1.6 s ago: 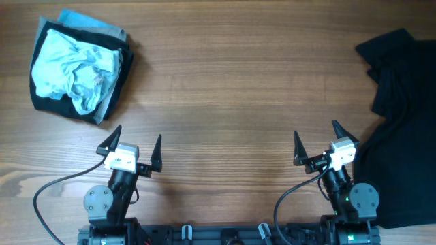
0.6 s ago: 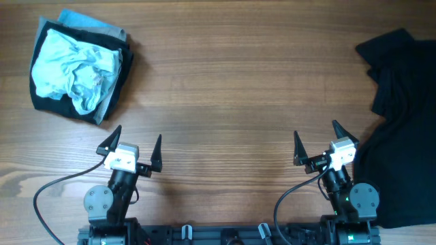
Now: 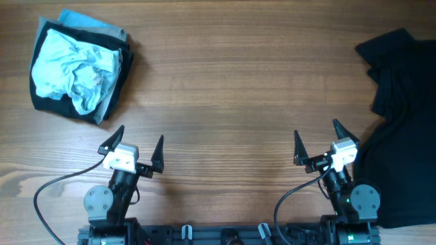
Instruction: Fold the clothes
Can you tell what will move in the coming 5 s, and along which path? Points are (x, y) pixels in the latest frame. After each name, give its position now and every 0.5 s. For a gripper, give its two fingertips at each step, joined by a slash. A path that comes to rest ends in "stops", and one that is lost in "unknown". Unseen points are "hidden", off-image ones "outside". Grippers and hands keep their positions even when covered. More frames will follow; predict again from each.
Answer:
black t-shirt: (410, 133) (410, 133) (410, 133) (410, 133) (410, 133) (387, 125) (357, 116) (293, 118) (278, 118) stops
robot's left gripper: (124, 126)/(160, 135) (106, 117)/(147, 123) (109, 103)/(146, 101) (116, 104)/(151, 101) (116, 105)/(152, 103) (117, 107)/(152, 104) (115, 106)/(151, 103) (88, 100)/(131, 97) (105, 99)/(143, 95) (112, 99)/(148, 95) (113, 99)/(149, 95)
robot's right gripper: (295, 132)/(332, 121) (294, 132)/(324, 128) (295, 73)/(328, 75) (366, 72)/(388, 92) (368, 85)/(390, 101) (370, 102)/(372, 103) (267, 85)/(268, 85) (178, 147)/(193, 133) (291, 72)/(311, 77) (377, 113)/(390, 133) (384, 118)/(389, 127)

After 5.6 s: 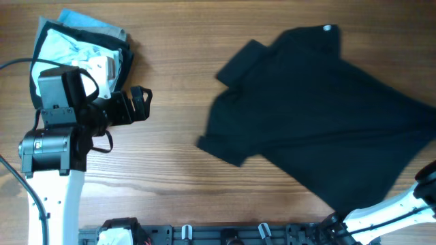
black t-shirt: (319, 114) (325, 115) (325, 115) (325, 115) (319, 115) (288, 116) (257, 116) (257, 116) (282, 118) (306, 118) (313, 118)
robot's left gripper: (113, 96)/(149, 93) (158, 94)/(186, 96) (218, 85)/(240, 96) (227, 89)/(240, 97) (231, 95)/(232, 95) (160, 100)/(160, 100) (144, 91)/(173, 86) (143, 89)/(175, 84) (146, 88)/(177, 84) (175, 70)/(205, 78) (206, 88)/(225, 96)
robot's right gripper: outside outside (404, 19)/(415, 37) (340, 47)/(362, 59) (343, 51)/(367, 63) (344, 55)/(371, 68) (337, 107)/(352, 118) (343, 139)/(358, 155) (366, 143)/(366, 143) (425, 110)/outside (388, 92)/(402, 115)

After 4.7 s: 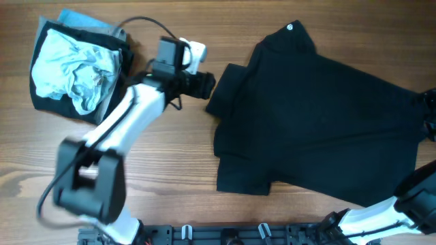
black t-shirt: (313, 118) (313, 118) (313, 118) (313, 118) (308, 118) (262, 113) (262, 113) (262, 113) (282, 117) stops
robot's left gripper: (192, 75)/(215, 83) (209, 89)/(220, 93) (194, 88)/(206, 92) (216, 96)/(223, 100) (205, 85)/(211, 87) (147, 84)/(156, 83) (155, 78)/(177, 77) (148, 70)/(176, 68) (150, 69)/(178, 67) (200, 60)/(208, 63) (219, 69)/(227, 72)
robot's right gripper: (412, 102)/(423, 127) (370, 87)/(388, 108) (362, 88)/(381, 108) (362, 89)/(381, 110) (362, 90)/(381, 110) (363, 97)/(384, 118) (348, 127)/(366, 147) (355, 144)/(357, 146) (386, 146)/(394, 158) (384, 100)/(400, 122) (356, 95)/(372, 113)

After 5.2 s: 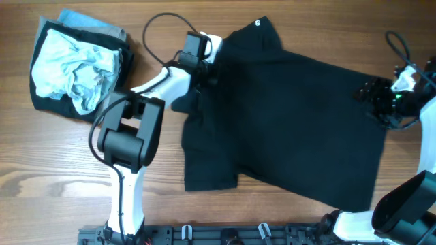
black t-shirt: (283, 116) (243, 101) (242, 100) (242, 100) (242, 100) (242, 100) (242, 100) (242, 99) (241, 96) stops
robot's left gripper: (209, 64)/(218, 67) (169, 57)/(185, 55) (153, 61)/(179, 57) (131, 118)/(152, 112) (133, 145)/(152, 139) (135, 156)/(157, 147) (155, 171)/(171, 162) (164, 171)/(164, 171) (150, 145)/(150, 145) (142, 140)/(156, 133) (159, 166)/(173, 160)
robot's right gripper: (349, 94)/(366, 112) (325, 122)/(343, 138) (324, 131)/(342, 149) (311, 158)/(328, 179) (309, 163)/(317, 178) (305, 171)/(306, 172) (307, 164)/(307, 165) (310, 168)/(311, 169) (323, 159)/(323, 160) (323, 140)/(323, 140) (323, 140)/(323, 140)

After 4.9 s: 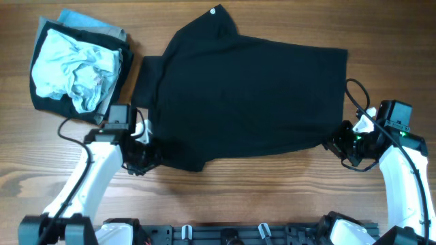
black t-shirt: (239, 94) (239, 94) (242, 89) (244, 83) (247, 79) (247, 79) (247, 79) (247, 79) (249, 86) (254, 94) (255, 95)
robot's left gripper: (156, 165)/(172, 158) (169, 160)/(169, 160) (170, 146)/(170, 146) (171, 109)/(171, 109) (170, 88)/(170, 88) (162, 83)/(182, 78) (139, 114)/(162, 106) (146, 112)/(162, 108) (156, 123)/(156, 122) (144, 131)/(164, 124) (170, 111)/(183, 110)
robot's right gripper: (323, 140)/(323, 140) (323, 140)/(323, 140) (323, 140)/(323, 140) (325, 133)/(325, 133) (326, 120)/(326, 120) (319, 95)/(331, 111) (320, 121)/(332, 143) (309, 129)/(316, 139) (328, 146)/(328, 146) (332, 141)/(348, 158) (335, 127)/(352, 145)

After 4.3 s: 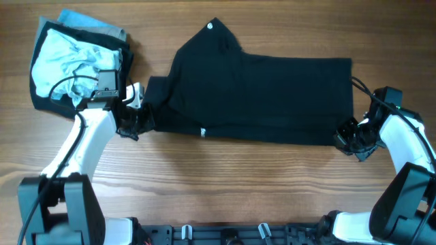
robot's left gripper: (152, 125)/(156, 124) (163, 115)/(169, 113) (167, 107)/(185, 107) (186, 108)/(186, 108) (184, 86)/(199, 81) (192, 116)/(192, 116) (205, 128)/(205, 128) (203, 123)/(203, 123) (212, 72)/(214, 71) (197, 123)/(197, 123) (213, 113)/(213, 113)
robot's right gripper: (337, 147)/(338, 147) (335, 132)/(351, 150) (334, 127)/(351, 145) stops

